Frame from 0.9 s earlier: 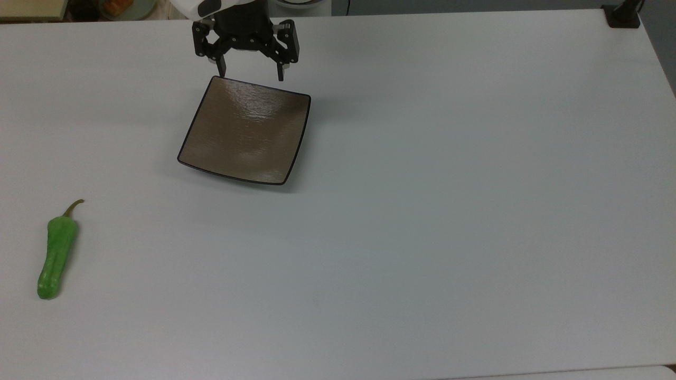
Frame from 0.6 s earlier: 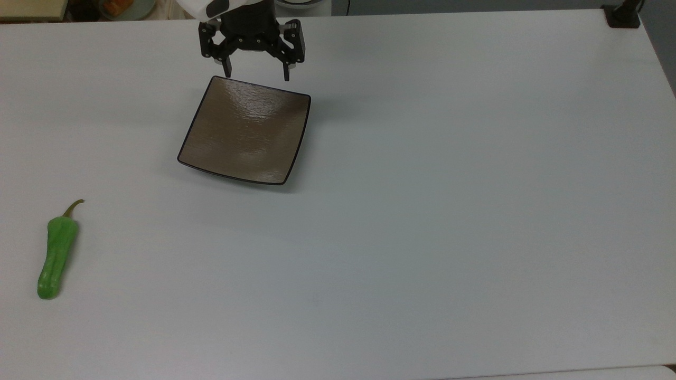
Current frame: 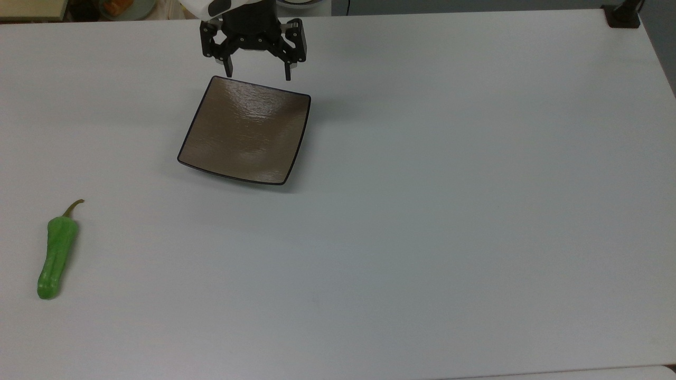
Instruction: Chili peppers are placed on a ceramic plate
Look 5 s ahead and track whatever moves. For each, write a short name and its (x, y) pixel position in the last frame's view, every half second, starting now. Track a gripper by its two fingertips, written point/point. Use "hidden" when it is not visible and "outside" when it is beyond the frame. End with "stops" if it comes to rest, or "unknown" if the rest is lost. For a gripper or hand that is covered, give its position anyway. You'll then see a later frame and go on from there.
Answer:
green chili pepper: (58, 251) (58, 251) (58, 251) (58, 251) (58, 251) (55, 251) (58, 238) (106, 179) (174, 138) (228, 128) (242, 140)
gripper: (233, 74)/(286, 76) (204, 83)/(258, 87) (111, 124)/(166, 136) (47, 187)/(97, 204) (30, 224)/(76, 242) (37, 238)/(73, 253) (38, 246)/(56, 254) (77, 192)/(97, 197) (170, 134)/(190, 133) (219, 130)/(240, 128) (202, 120)/(249, 121)

